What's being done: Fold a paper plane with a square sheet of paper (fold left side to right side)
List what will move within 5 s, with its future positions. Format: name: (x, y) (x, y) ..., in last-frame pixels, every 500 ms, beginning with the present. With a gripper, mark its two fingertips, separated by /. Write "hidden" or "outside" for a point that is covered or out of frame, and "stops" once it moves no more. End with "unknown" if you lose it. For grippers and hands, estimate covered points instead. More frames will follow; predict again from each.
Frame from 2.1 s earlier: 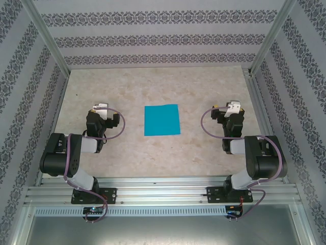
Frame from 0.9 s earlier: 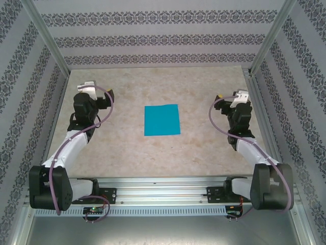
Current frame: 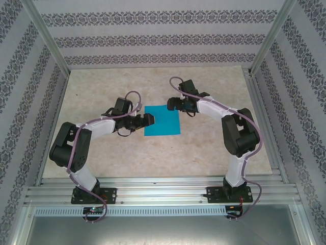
blue square paper sheet: (162, 120) (162, 120) (162, 120) (161, 119) (162, 115) (166, 103) (159, 94) (154, 92) (154, 109) (154, 126) (151, 136)
robot's left gripper: (144, 127)/(155, 122) (146, 130)/(156, 126) (146, 130)/(156, 126) (146, 131)/(156, 126) (139, 125)/(150, 120) (126, 104)/(134, 99) (129, 88)/(133, 88) (132, 89)/(133, 89) (135, 102)/(136, 102) (138, 129)/(139, 129) (140, 127)/(146, 124)
robot's right gripper: (170, 106)/(184, 108) (169, 118)/(182, 120) (170, 118)/(180, 121) (164, 119)/(171, 122) (171, 116)/(171, 116) (172, 102)/(172, 102) (169, 98)/(169, 98) (167, 97)/(167, 97) (175, 98)/(181, 97) (169, 124)/(176, 125) (160, 128)/(166, 130)

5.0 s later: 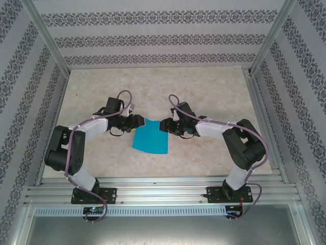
blue square paper sheet: (151, 136) (156, 136) (159, 136) (159, 136) (159, 136) (159, 136) (159, 135) (156, 136) (152, 136) (150, 137) (149, 133)
robot's left gripper: (140, 128)/(146, 124) (149, 127)/(154, 123) (155, 128)/(159, 125) (156, 127)/(160, 125) (156, 127)/(160, 124) (156, 127)/(161, 124) (144, 119)/(153, 114) (131, 130)/(139, 124) (134, 132)/(141, 125) (135, 134)/(141, 127) (134, 131)/(141, 125)
robot's right gripper: (160, 128)/(166, 130) (159, 127)/(165, 131) (159, 121)/(165, 127) (160, 121)/(166, 127) (157, 130)/(163, 135) (157, 133)/(162, 136) (157, 133)/(160, 134) (149, 133)/(149, 133) (159, 126)/(165, 127) (165, 123)/(172, 122) (165, 124)/(165, 124)

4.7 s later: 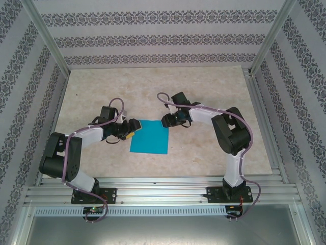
blue square paper sheet: (150, 137) (149, 130) (166, 107) (167, 119) (166, 123) (165, 127) (163, 131) (156, 136) (157, 137) (160, 136) (161, 135)
robot's left gripper: (135, 134)/(141, 128) (132, 121)/(141, 118) (142, 94)/(150, 106) (164, 104)/(165, 120) (168, 115)/(168, 115) (167, 114)/(167, 115) (158, 117)/(158, 117) (146, 124)/(146, 124) (147, 128)/(154, 126) (153, 126)/(159, 123) (154, 129)/(160, 125)
robot's right gripper: (163, 124)/(170, 123) (167, 119)/(167, 119) (177, 107)/(177, 107) (175, 113)/(175, 113) (175, 114)/(176, 113) (198, 107)/(212, 100) (186, 118)/(195, 121) (161, 131)/(165, 134) (161, 132)/(164, 135) (161, 131)/(165, 134) (163, 130)/(167, 133)

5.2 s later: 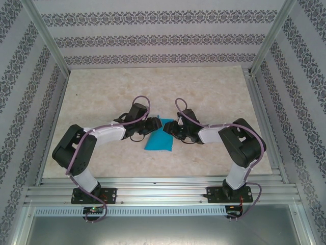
robot's left gripper: (154, 129)/(161, 125) (157, 126)/(163, 123) (157, 126)/(163, 123) (157, 126)/(163, 123) (149, 120)/(157, 117) (154, 130)/(162, 128) (156, 132)/(163, 130) stops
robot's right gripper: (164, 129)/(168, 132) (166, 127)/(171, 130) (162, 129)/(167, 132) (163, 130)/(163, 130) (167, 130)/(167, 130) (169, 132)/(169, 132) (170, 134)/(170, 134) (175, 129)/(178, 131) (183, 129)/(186, 132) (183, 130)/(186, 133) (178, 134)/(181, 135)

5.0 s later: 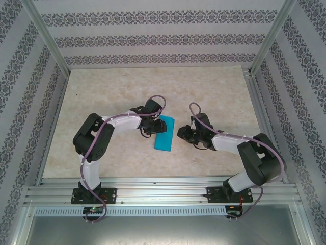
robot's left gripper: (156, 133)/(164, 131) (156, 133)/(164, 131) (156, 133)/(164, 131) (156, 133)/(164, 131) (151, 126)/(160, 124) (159, 130)/(163, 129) (159, 131)/(162, 130) (162, 129)/(165, 128) (161, 135)/(164, 134) (157, 134)/(159, 134) (157, 134)/(159, 134)
robot's right gripper: (177, 134)/(180, 136) (170, 133)/(172, 134) (169, 134)/(170, 134) (169, 136)/(169, 136) (169, 136)/(170, 136) (169, 136)/(170, 136) (169, 136)/(170, 136) (169, 136)/(170, 136) (169, 136)/(170, 136) (169, 136)/(169, 136) (169, 128)/(171, 129)

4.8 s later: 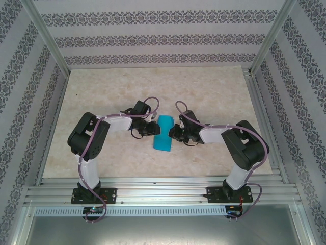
robot's left gripper: (157, 134)/(159, 133) (156, 134)/(159, 134) (156, 134)/(159, 134) (156, 135)/(159, 135) (155, 143)/(159, 144) (154, 152)/(158, 153) (158, 137)/(161, 137) (158, 143)/(161, 143) stops
robot's right gripper: (169, 135)/(170, 135) (165, 119)/(166, 120) (165, 124)/(166, 125) (165, 125)/(166, 125) (164, 126)/(165, 127) (164, 126)/(165, 127) (164, 126)/(165, 127) (164, 126)/(165, 127) (170, 123)/(171, 123) (167, 143)/(168, 144) (168, 146)/(169, 146)

